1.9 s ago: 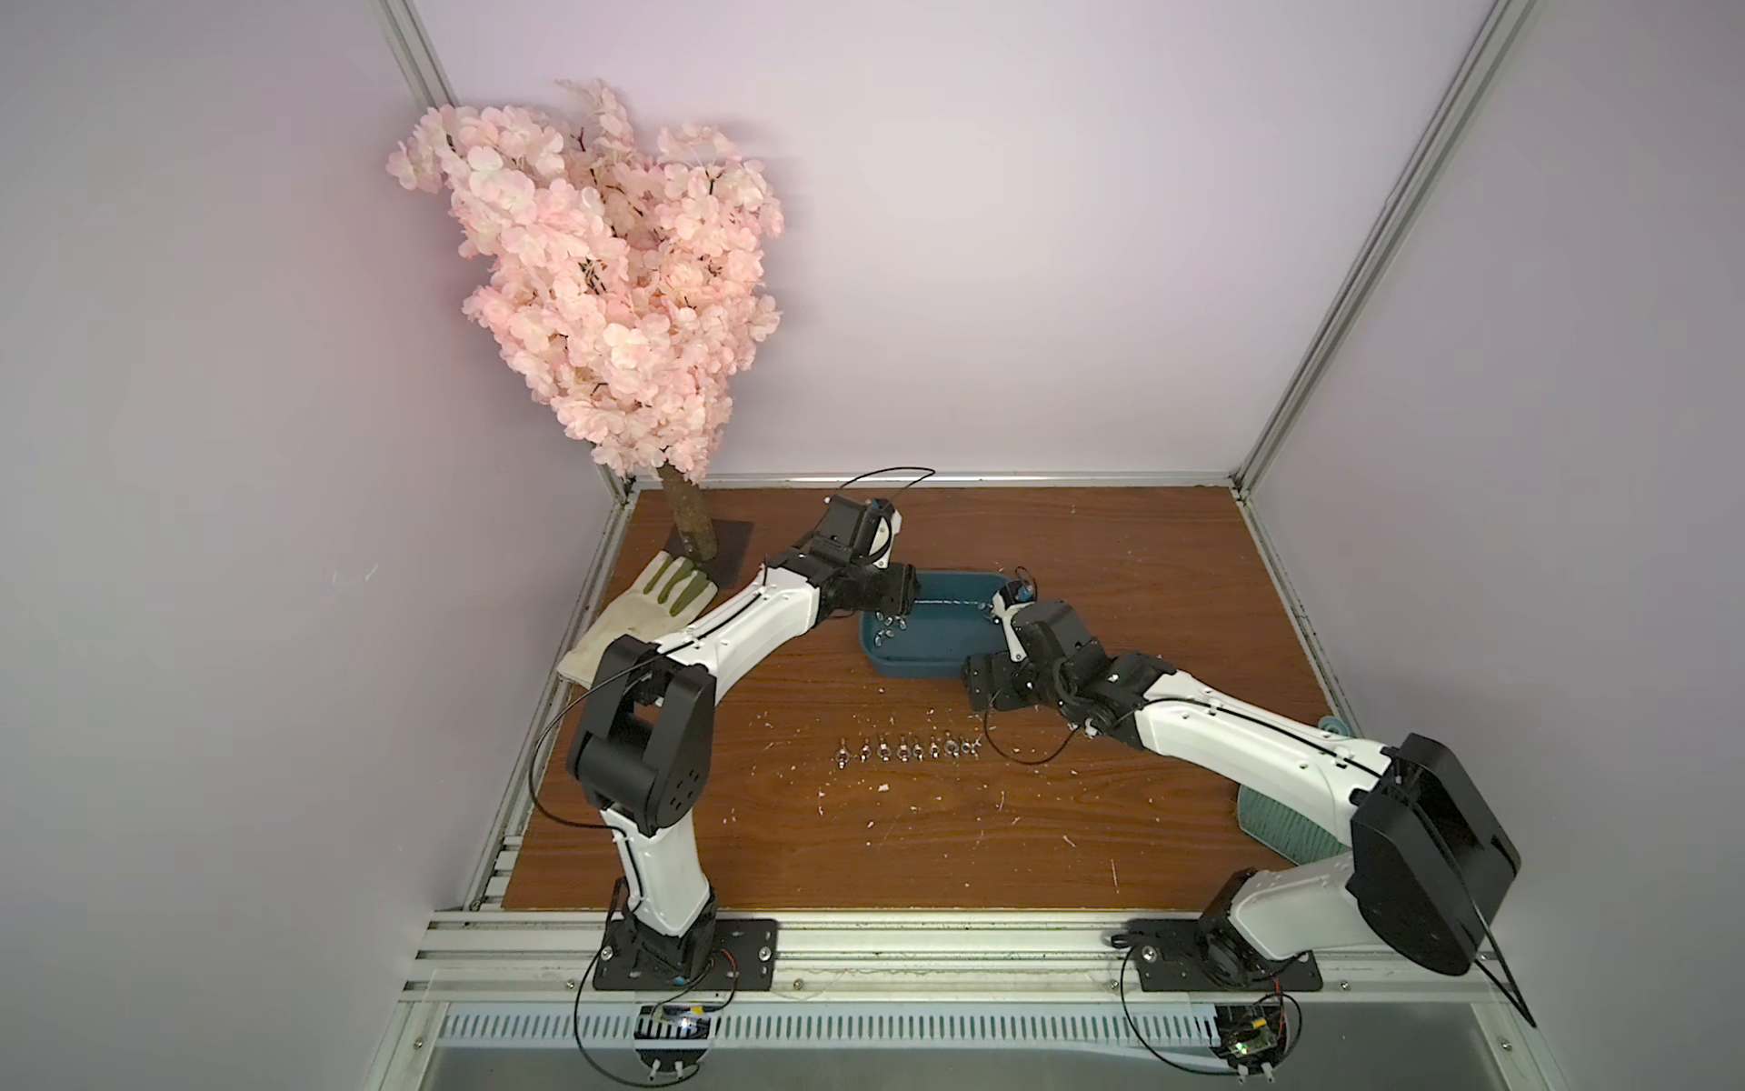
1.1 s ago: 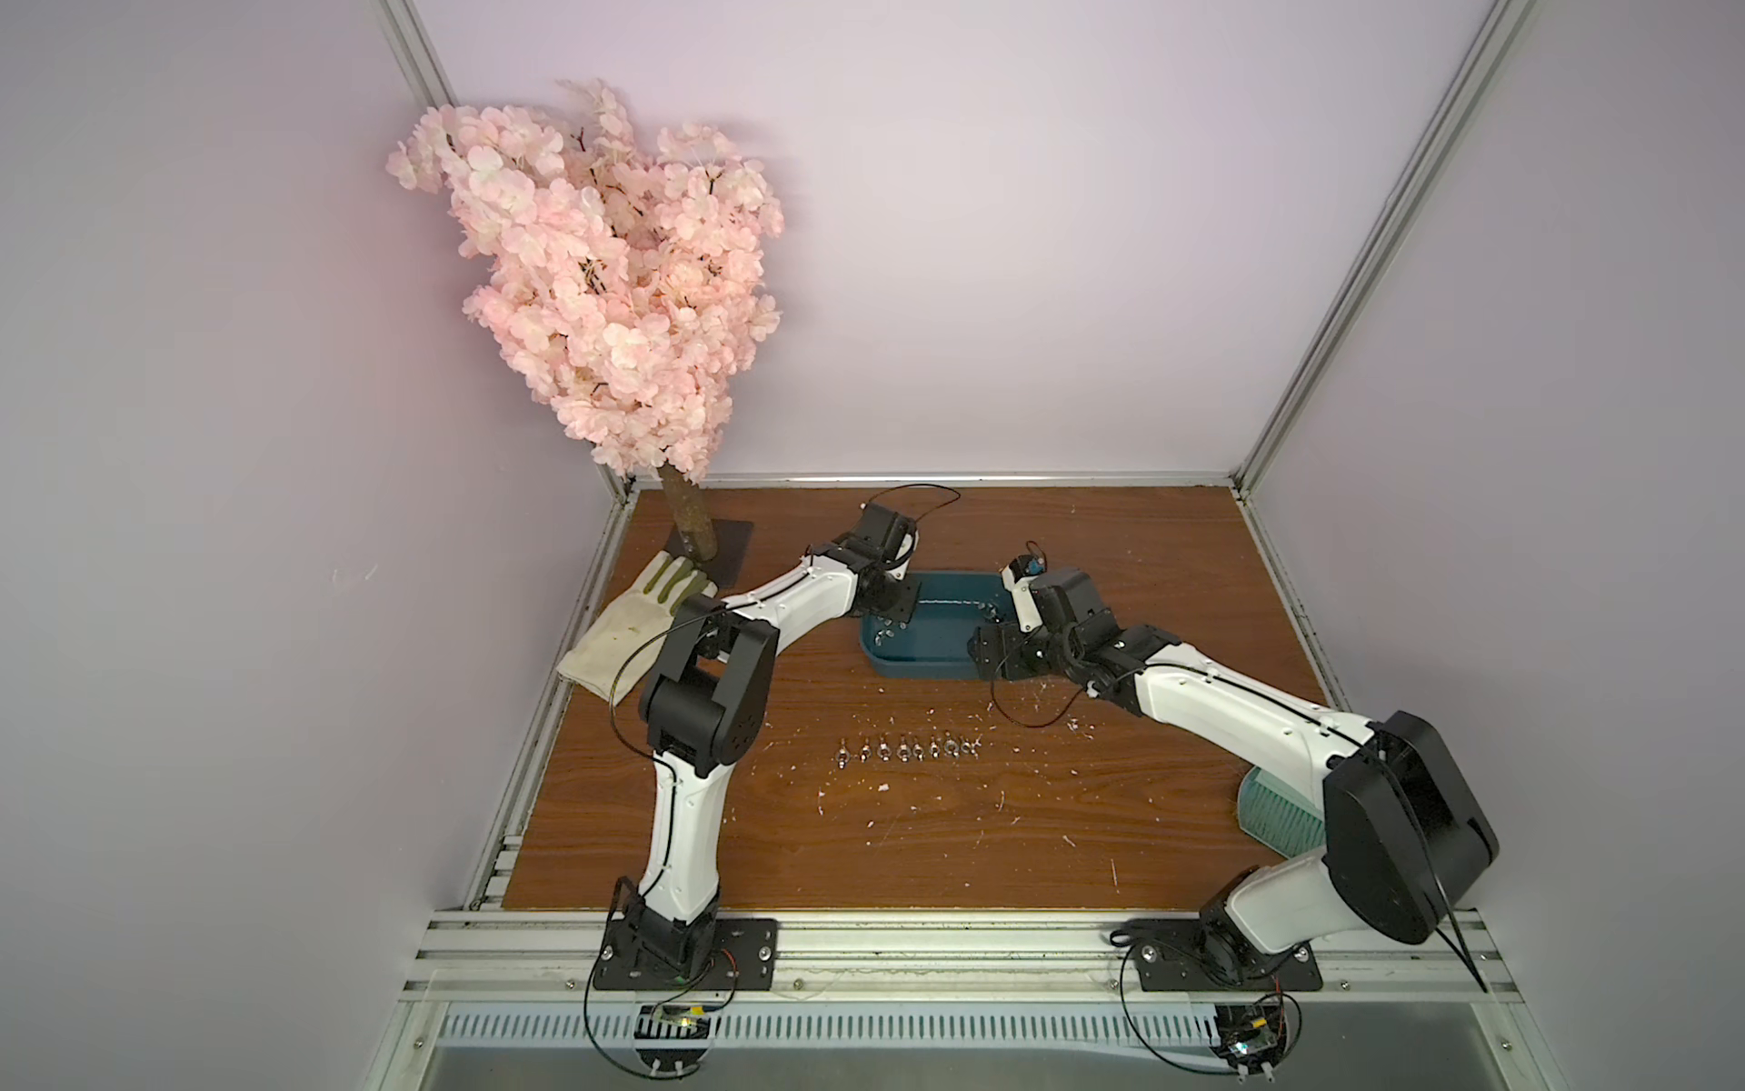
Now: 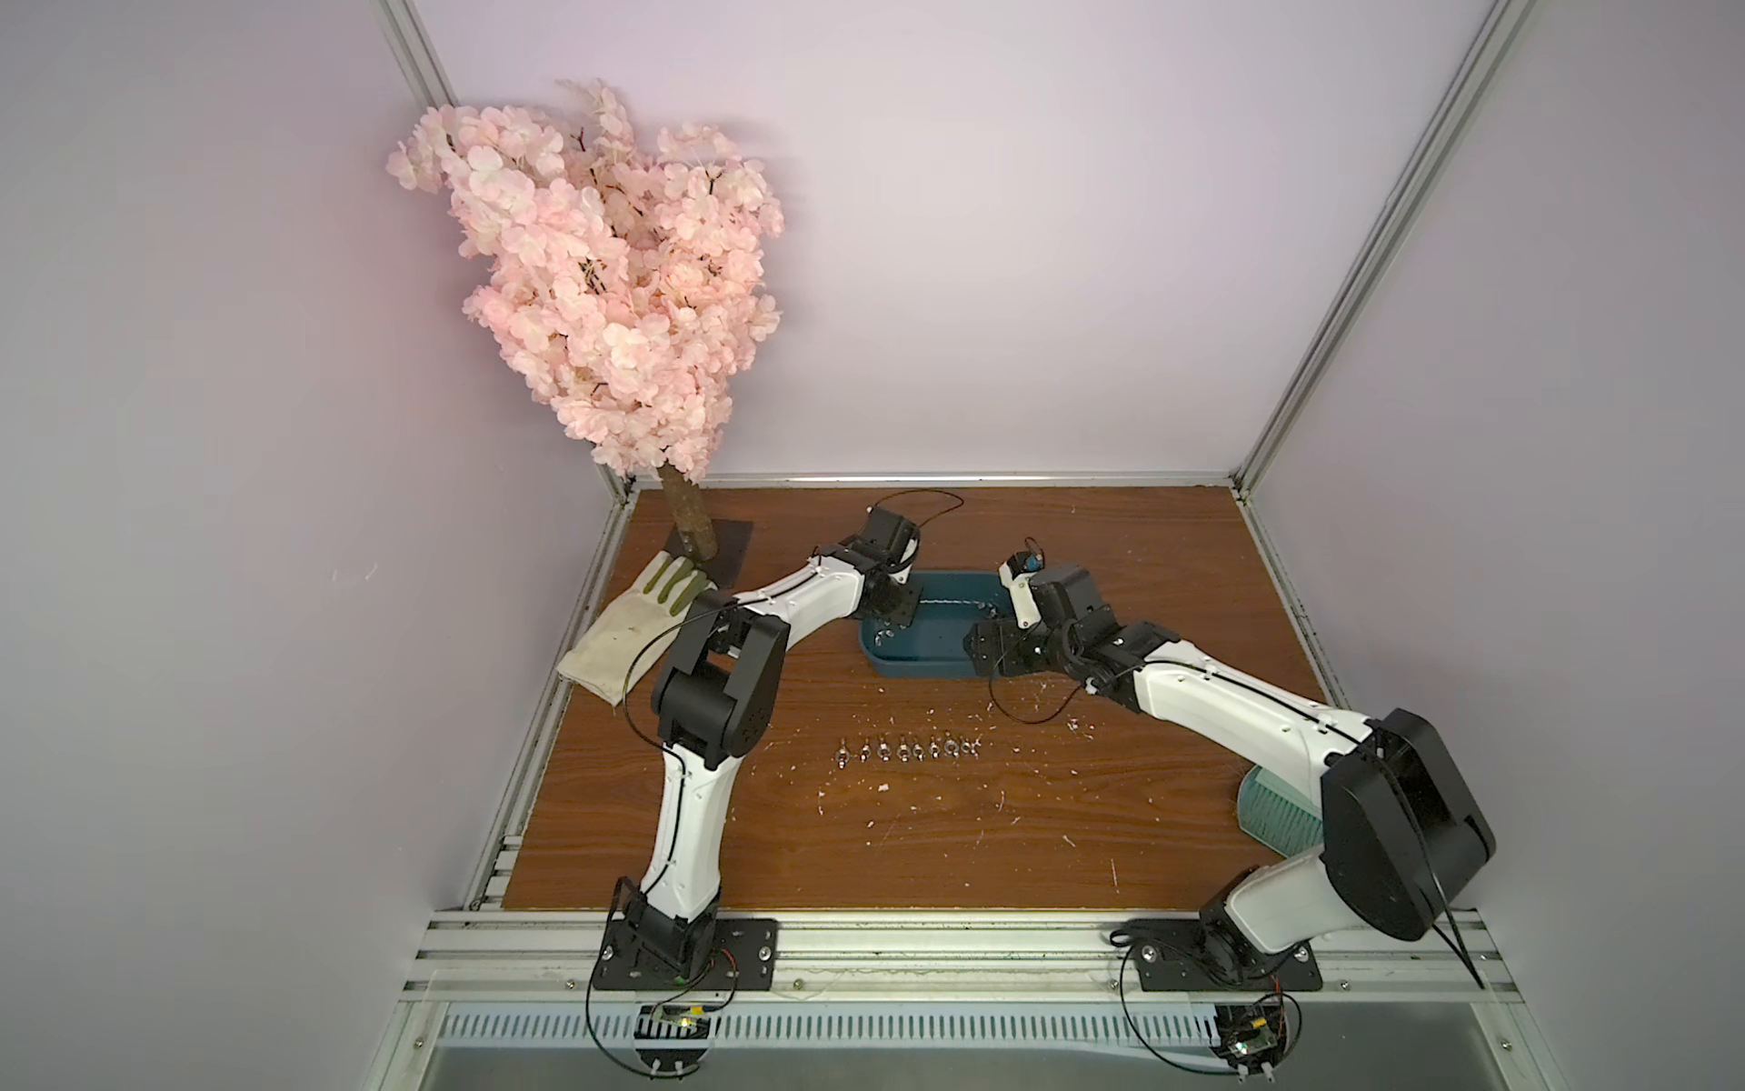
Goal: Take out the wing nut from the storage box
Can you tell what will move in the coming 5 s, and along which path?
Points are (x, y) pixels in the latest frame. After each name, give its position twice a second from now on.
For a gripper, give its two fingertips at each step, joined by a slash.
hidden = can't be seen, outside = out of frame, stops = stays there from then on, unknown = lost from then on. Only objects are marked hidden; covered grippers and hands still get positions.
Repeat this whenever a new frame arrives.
silver wing nut: (897, 616) hidden hidden hidden hidden hidden hidden hidden (987, 747) stops
robot's left gripper: (897, 604)/(906, 606) (903, 607)/(904, 607) (918, 600)/(918, 600) (962, 647)/(962, 648) (984, 711)/(984, 711) (993, 738)/(993, 738) (989, 745)/(990, 746) (978, 740)/(997, 749) (950, 656)/(988, 668) (898, 603)/(937, 608) (892, 600)/(915, 605)
robot's right gripper: (965, 642)/(1021, 634) (966, 641)/(1022, 635) (974, 648)/(1031, 644) (1015, 687)/(1071, 686) (1045, 716)/(1102, 720) (1050, 721)/(1107, 726) (1050, 727)/(1107, 733) (1048, 728)/(1103, 733) (1024, 701)/(1080, 703) (990, 659)/(1045, 655) (981, 645)/(1035, 639)

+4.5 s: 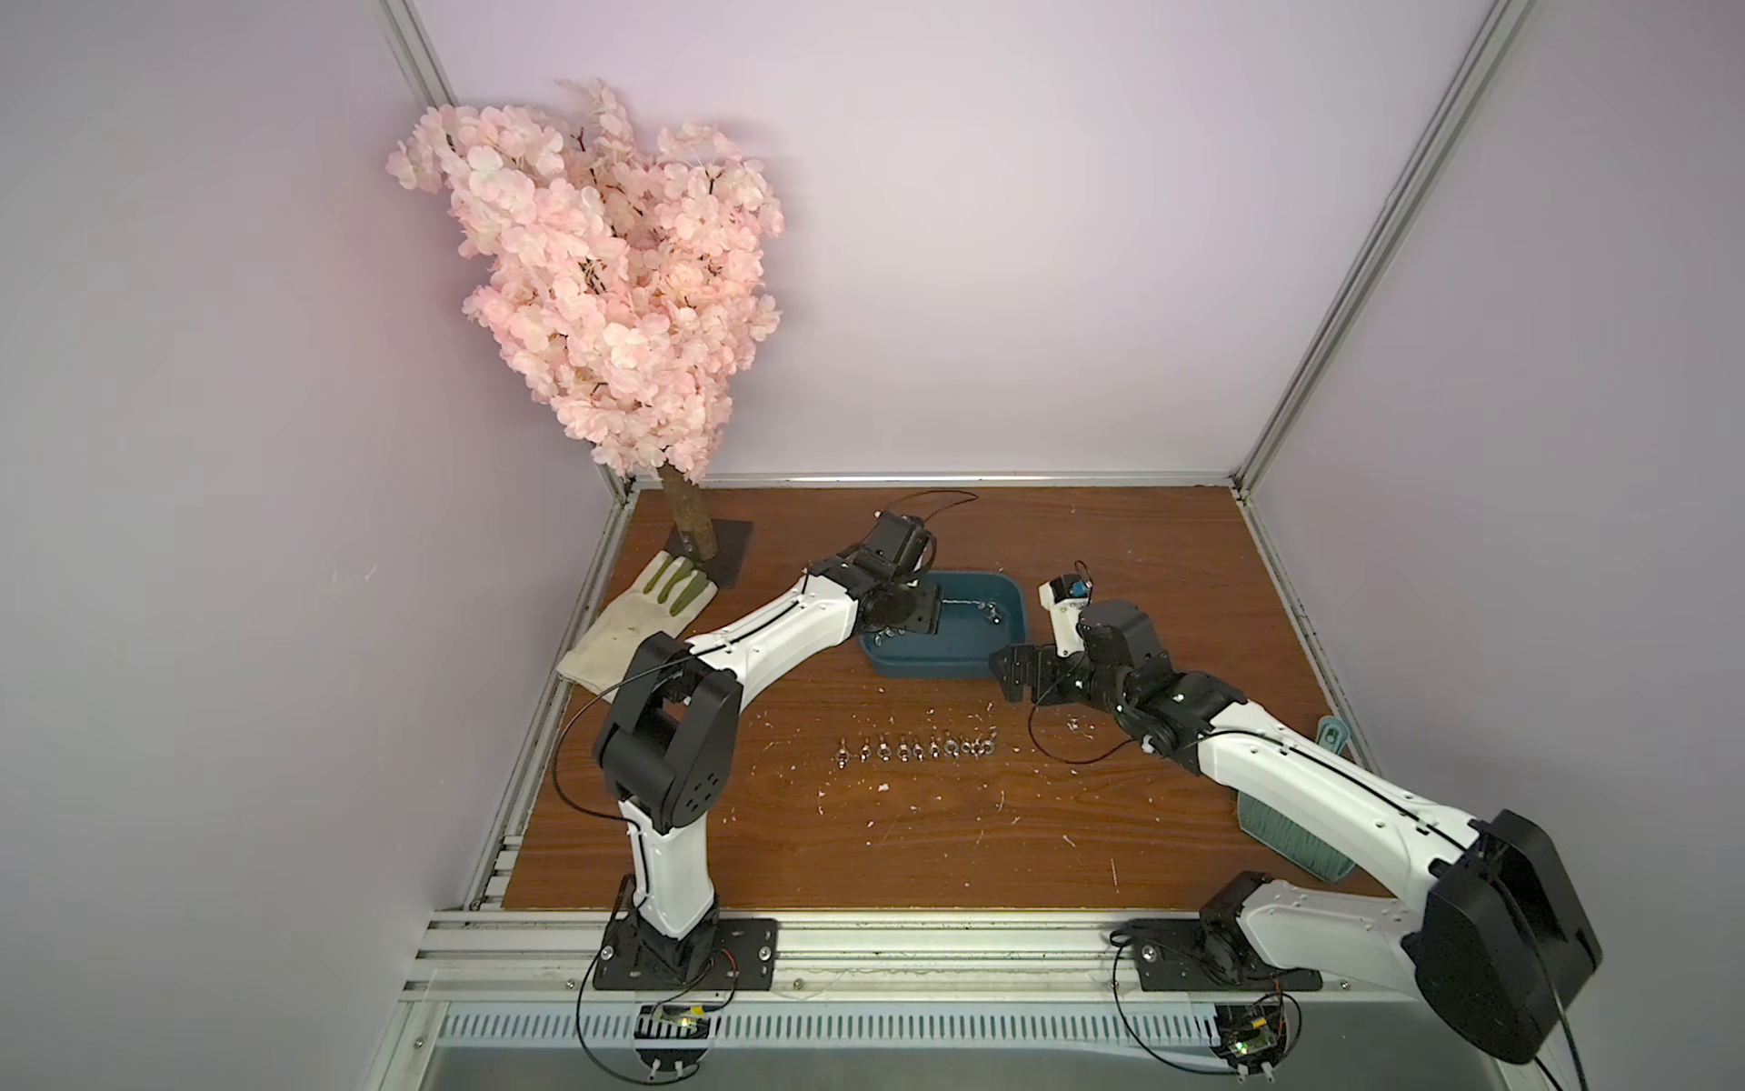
robot's left gripper: (898, 603)/(937, 608) (892, 600)/(915, 605) (890, 597)/(912, 602) (892, 601)/(912, 606) (899, 601)/(906, 603) (903, 600)/(906, 600) (923, 589)/(925, 589) (980, 641)/(982, 642) (1009, 691)/(1011, 692) (1019, 718)/(1020, 718) (1015, 733)/(1017, 734)
robot's right gripper: (990, 659)/(1045, 655) (981, 645)/(1035, 639) (981, 639)/(1036, 634) (981, 634)/(1035, 630) (979, 637)/(1033, 633) (979, 637)/(1033, 633) (997, 650)/(1051, 649) (1036, 689)/(1093, 692) (1057, 713)/(1114, 720) stops

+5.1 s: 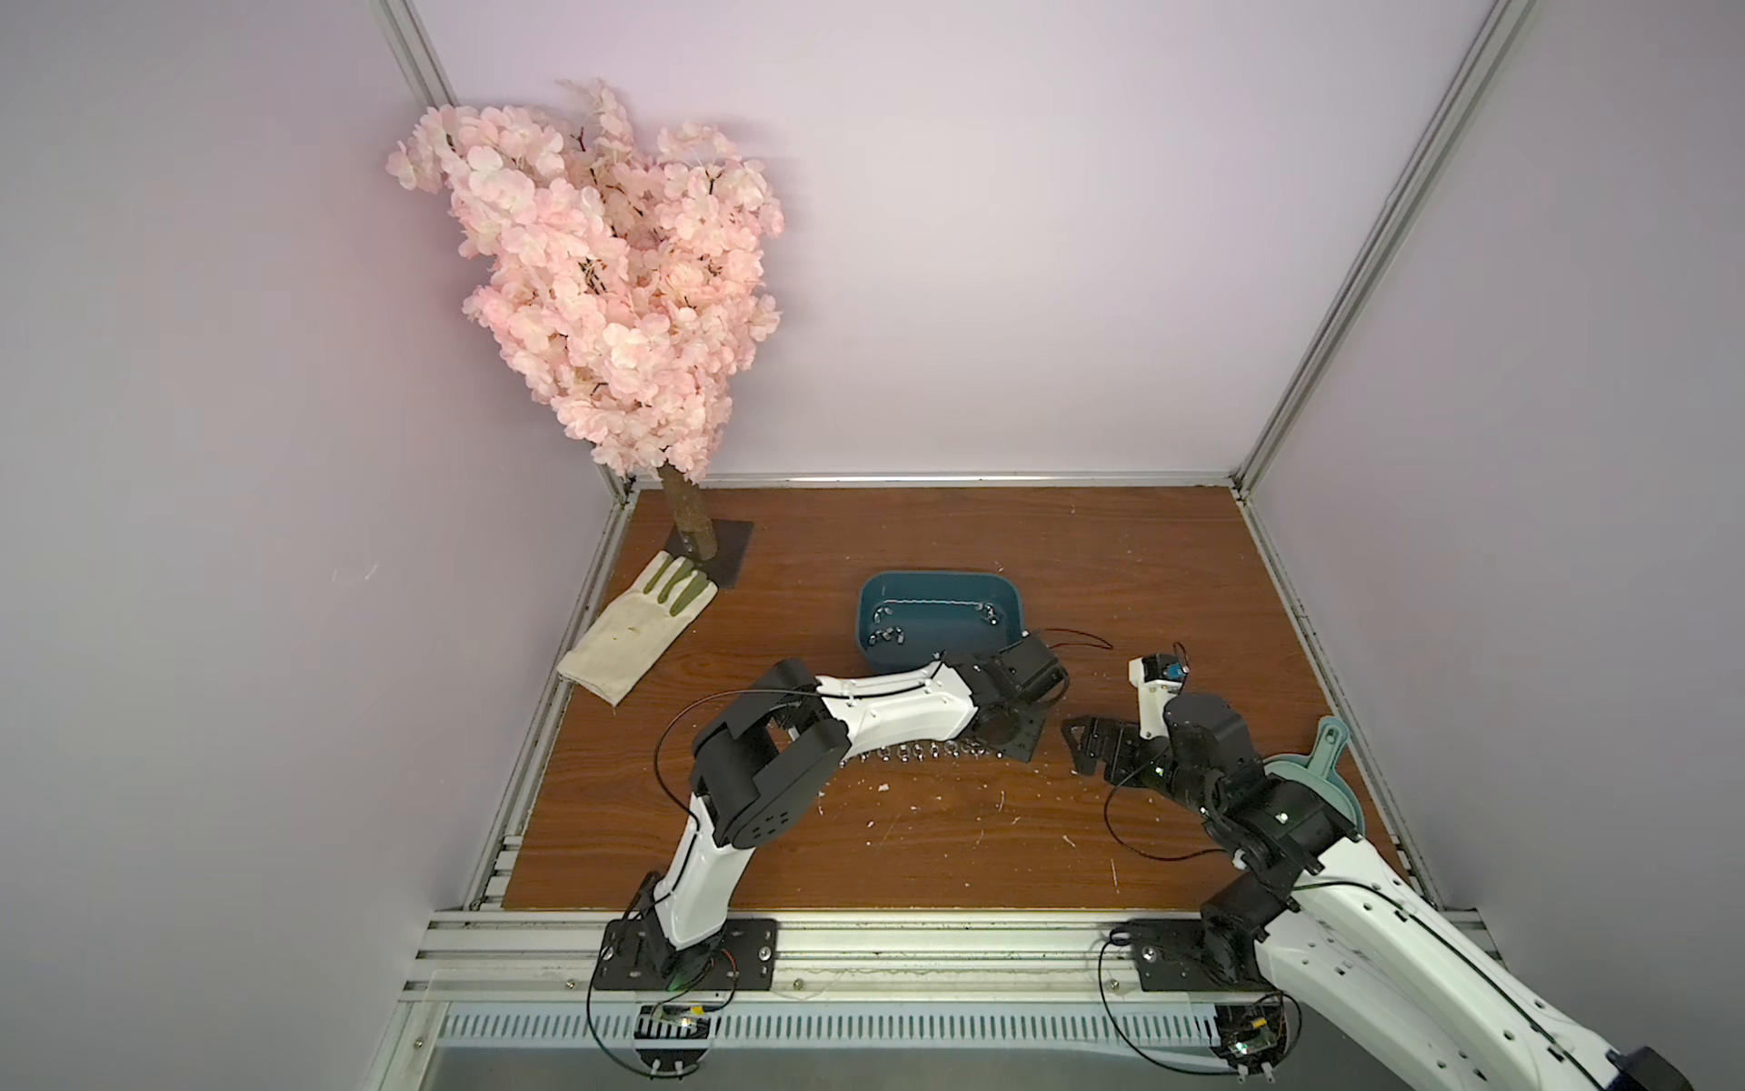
robot's left gripper: (1012, 734)/(1019, 736) (1016, 722)/(1032, 728) (980, 628)/(1006, 632) (900, 582)/(960, 582) (868, 569)/(928, 563) (850, 558)/(907, 548) stops
robot's right gripper: (1063, 725)/(1120, 731) (1064, 727)/(1121, 734) (1046, 697)/(1104, 702) (999, 635)/(1057, 637) (973, 605)/(1006, 602) (967, 594)/(992, 590) (972, 598)/(994, 593) (973, 599)/(993, 595) (975, 614)/(994, 610) stops

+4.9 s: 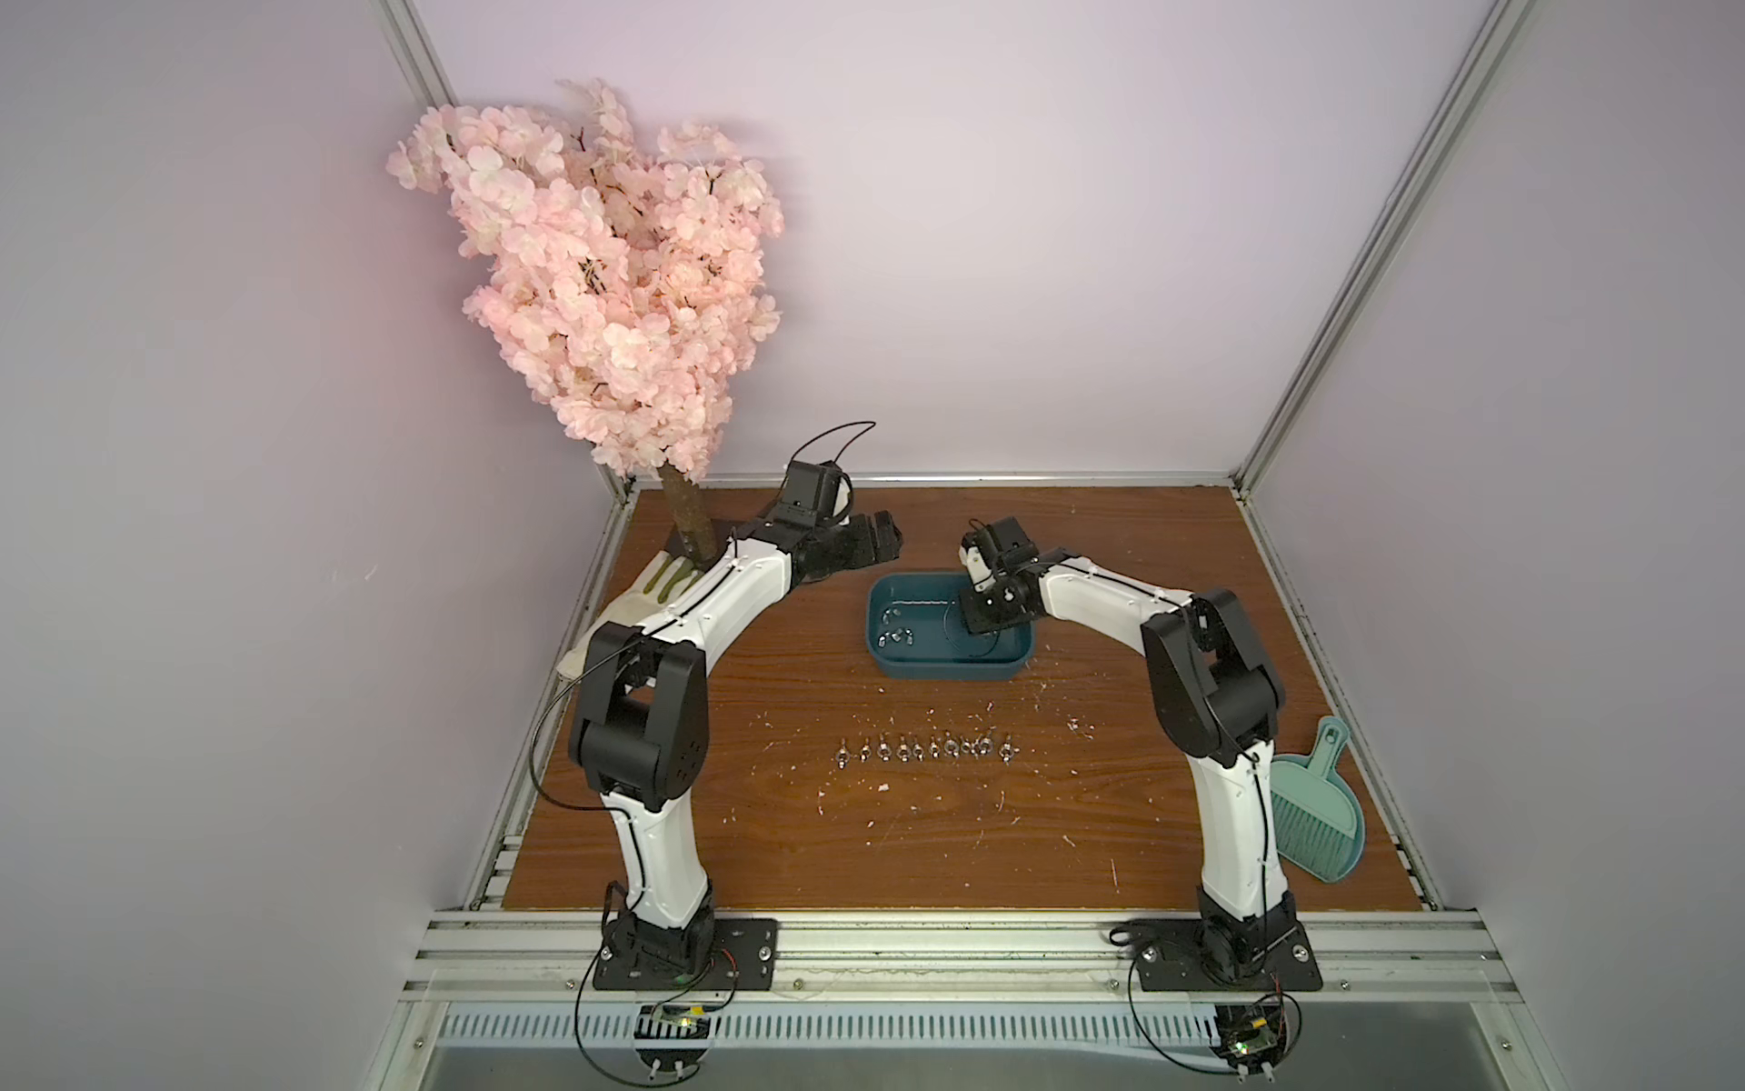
silver wing nut: hidden hidden hidden (984, 633) (982, 631) (966, 604) (946, 577) (937, 568) stops
robot's left gripper: (848, 553)/(900, 536) (849, 553)/(901, 537) (850, 554)/(901, 537) (850, 553)/(901, 538) (854, 553)/(901, 539) (873, 562)/(912, 547) (907, 563)/(924, 551) (921, 560)/(932, 551) stops
robot's right gripper: (964, 619)/(984, 615) (970, 623)/(989, 617) (975, 621)/(989, 616) (979, 622)/(985, 619) (976, 618)/(979, 617) (967, 598)/(969, 598) (950, 572)/(953, 572) (940, 564)/(943, 564) stops

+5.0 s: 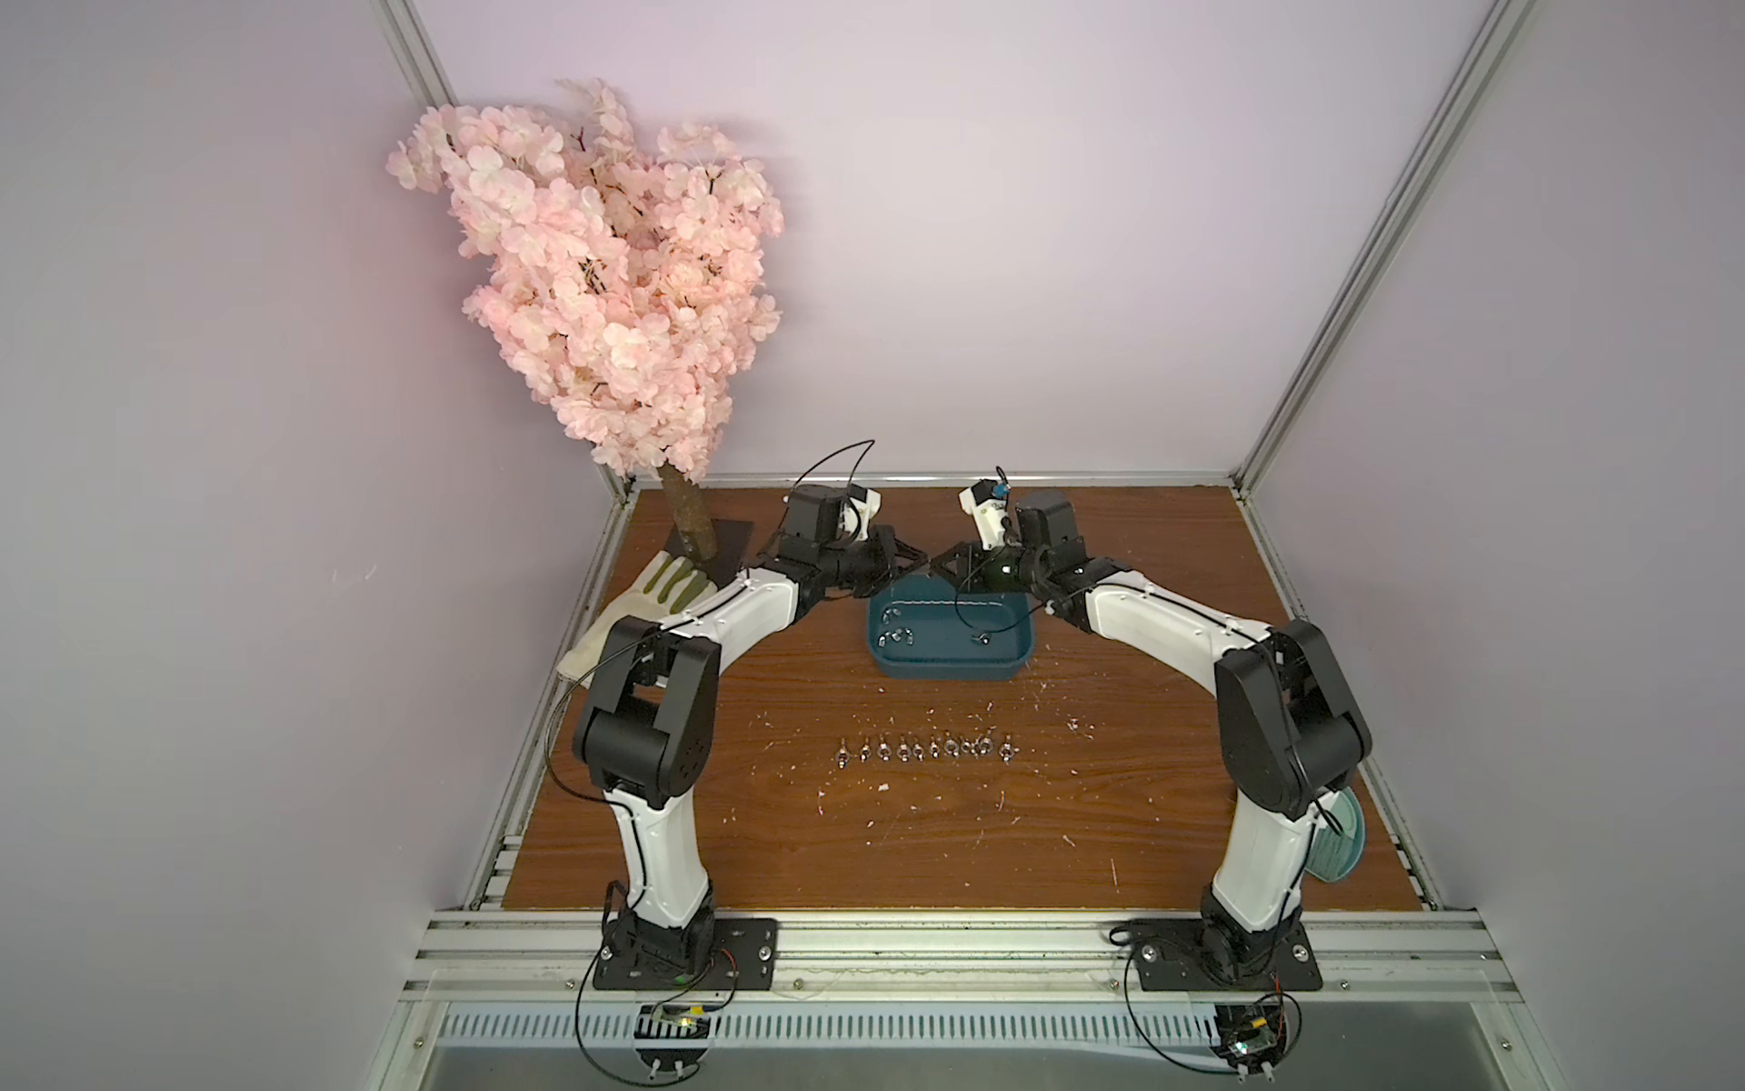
silver wing nut: (930, 565) (912, 574) (870, 614) hidden hidden hidden (829, 756) stops
robot's left gripper: (927, 560)/(927, 560) (916, 571)/(916, 571) (863, 615)/(863, 615) (836, 699)/(837, 699) (829, 732)/(830, 732) (823, 747)/(838, 746) (835, 683)/(855, 682) (877, 602)/(891, 603) (883, 590)/(896, 593) (887, 595)/(898, 599) (884, 602)/(895, 607)
robot's right gripper: (931, 564)/(934, 564) (926, 570)/(958, 571) (930, 573)/(972, 573) (931, 580)/(974, 579) (925, 585)/(968, 584) (923, 587)/(966, 585) (925, 589)/(970, 587) (964, 583)/(1012, 583) (985, 578)/(1034, 581) stops

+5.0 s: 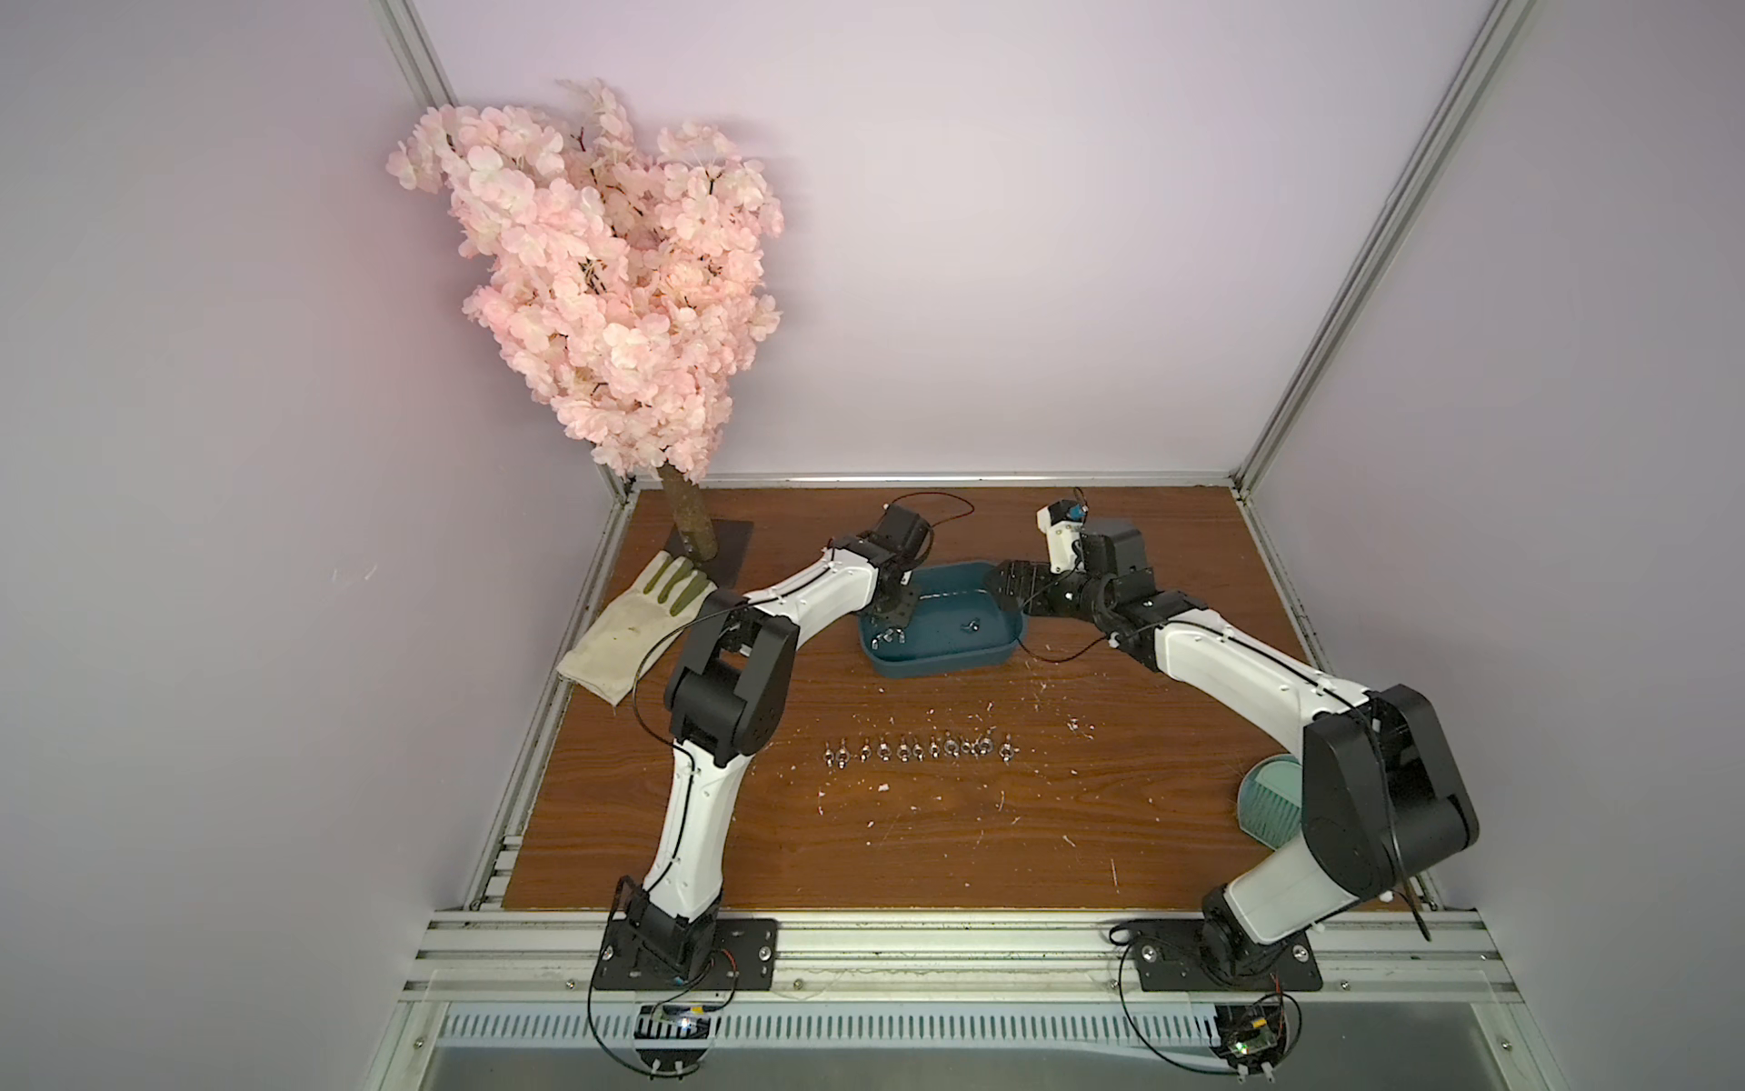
silver wing nut: (889, 619) (889, 622) (889, 624) (890, 628) (892, 627) hidden hidden (961, 592) stops
robot's left gripper: (883, 603)/(895, 607) (878, 607)/(890, 611) (871, 609)/(884, 613) (868, 615)/(880, 619) (872, 615)/(875, 615) (906, 592)/(909, 592) (946, 590)/(949, 590) (962, 590)/(964, 590) stops
robot's right gripper: (987, 576)/(1036, 580) (986, 576)/(1035, 579) (986, 575)/(1035, 579) (986, 575)/(1035, 579) (986, 575)/(1035, 579) (979, 577)/(1022, 582) (975, 580)/(988, 583) (970, 576)/(981, 579) stops

